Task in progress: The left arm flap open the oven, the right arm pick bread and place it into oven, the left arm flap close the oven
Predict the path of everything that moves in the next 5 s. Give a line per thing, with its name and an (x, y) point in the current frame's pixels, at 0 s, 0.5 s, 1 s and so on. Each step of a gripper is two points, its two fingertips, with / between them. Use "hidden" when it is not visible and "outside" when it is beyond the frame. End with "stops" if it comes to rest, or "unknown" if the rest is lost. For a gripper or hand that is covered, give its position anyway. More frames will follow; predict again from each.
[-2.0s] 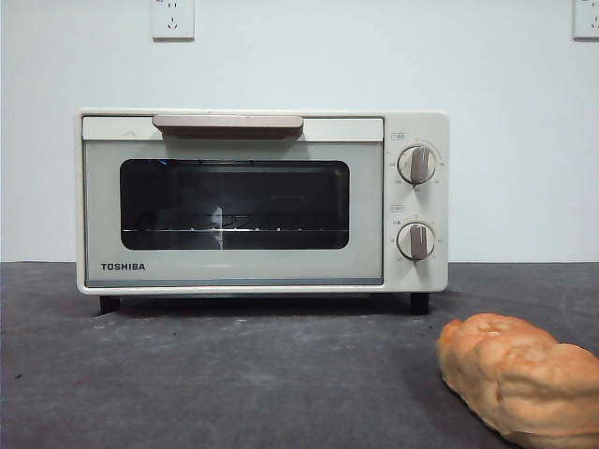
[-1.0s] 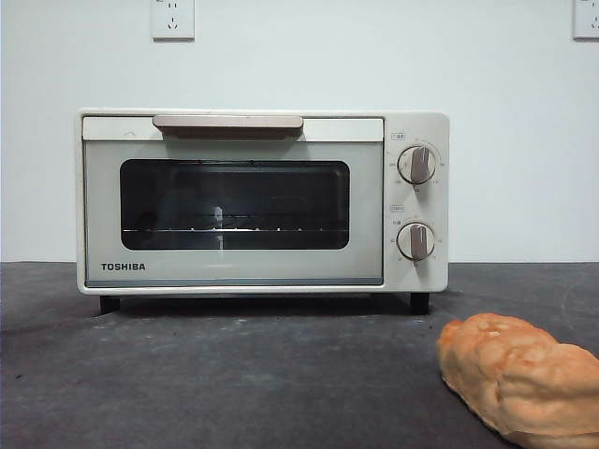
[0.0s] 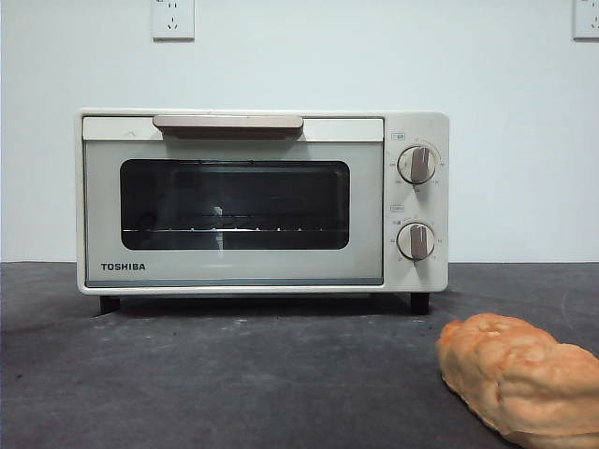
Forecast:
golden bread loaf: (526, 382) (526, 382) (526, 382) (527, 383) (511, 337) (488, 158) (501, 104) (511, 91) stops
oven door with glass window: (233, 201) (233, 201) (233, 201) (233, 201) (233, 201) (233, 201) (233, 201) (233, 201) (232, 201) (229, 200) (225, 229)
left gripper: outside outside outside outside outside (84, 28)/(91, 18) (168, 52)/(174, 44) (202, 101)/(209, 94) (220, 120)/(227, 114) (240, 125)/(248, 118) (237, 155)/(246, 148)
right gripper: outside (563, 85)/(597, 112) (474, 288)/(575, 306) (439, 374)/(539, 359) (454, 323)/(510, 316) (430, 154)/(489, 141) (441, 107)/(504, 90) (450, 95)/(515, 75) stops

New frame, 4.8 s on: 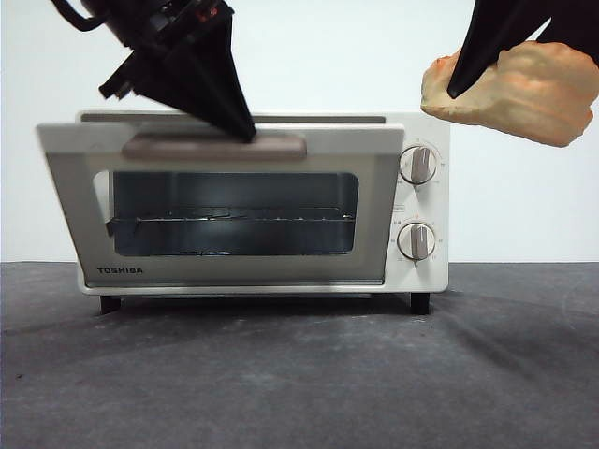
golden bread loaf: (513, 94) (512, 92) (486, 102) (394, 134) (288, 182) (290, 202) (292, 217) stops
oven door with glass window: (226, 204) (223, 271) (221, 314) stops
left gripper: (247, 141)/(255, 134) (220, 178)/(231, 172) (152, 165)/(164, 158) (68, 102)/(79, 94) outside outside outside outside (4, 129)/(16, 118) (6, 218)/(18, 209) (21, 312)/(32, 304)
right gripper: (452, 96)/(517, 77) (451, 94)/(515, 75) (428, 103)/(492, 87) (347, 133)/(405, 121) (258, 178)/(308, 168) (257, 192)/(315, 192) (256, 199)/(321, 208) (254, 149)/(326, 162) (339, 19)/(410, 42) (449, 14)/(513, 42) (469, 7)/(530, 36)

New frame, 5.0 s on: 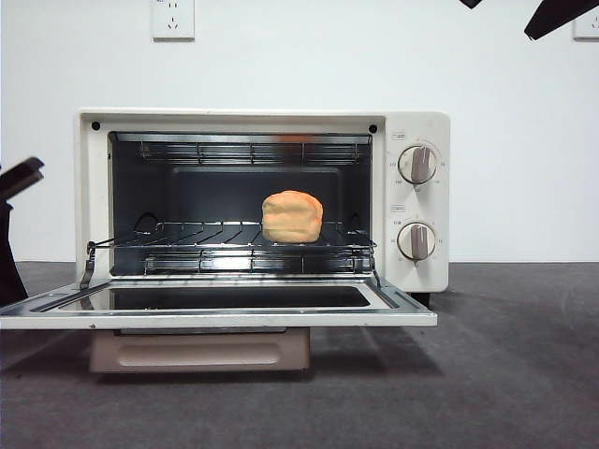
golden bread loaf: (292, 217) (294, 212) (295, 205) (294, 196) (294, 208) stops
oven door with glass window: (221, 312) (220, 296) (221, 256) (225, 206) (235, 201) stops
left gripper: (21, 311)/(31, 304) (40, 316)/(49, 308) (65, 299)/(72, 290) (85, 261)/(91, 253) (98, 211)/(103, 204) (101, 179)/(105, 173) (73, 116)/(78, 109) (34, 55)/(42, 48) (1, 17)/(7, 10) outside outside
right gripper: (469, 7)/(530, 37) (468, 6)/(529, 36) (468, 6)/(528, 36) (468, 6)/(528, 36) (468, 6)/(528, 36) (468, 6)/(528, 35) (463, 2)/(523, 31) (454, 0)/(512, 24) (440, 0)/(495, 15) outside outside

